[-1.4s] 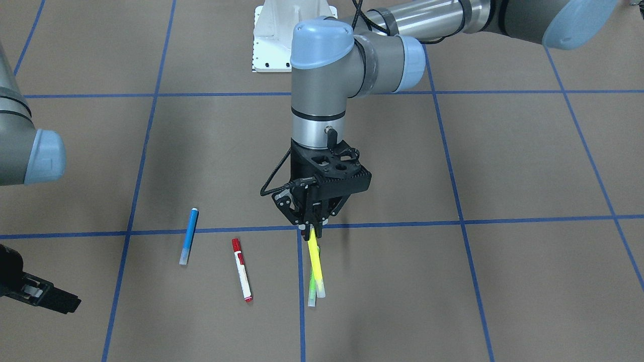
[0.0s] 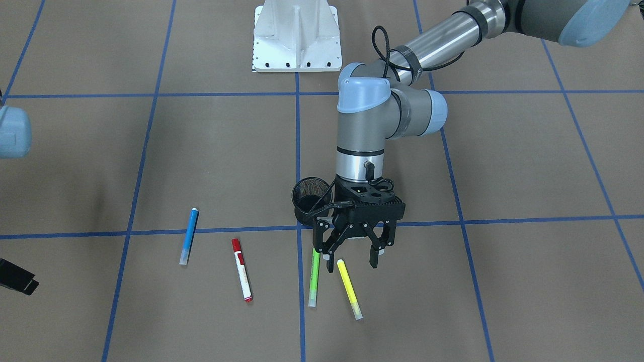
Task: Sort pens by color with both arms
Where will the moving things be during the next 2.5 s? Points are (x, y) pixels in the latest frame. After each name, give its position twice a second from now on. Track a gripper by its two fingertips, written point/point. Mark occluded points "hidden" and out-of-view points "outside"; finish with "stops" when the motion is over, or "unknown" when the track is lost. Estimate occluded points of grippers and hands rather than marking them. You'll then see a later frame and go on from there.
robot's left gripper: (368, 270)/(335, 273) (423, 217)/(374, 218) (539, 171)/(488, 172) (637, 188)/(584, 187) outside outside
robot's right gripper: (33, 289)/outside (5, 282)/outside outside outside outside outside

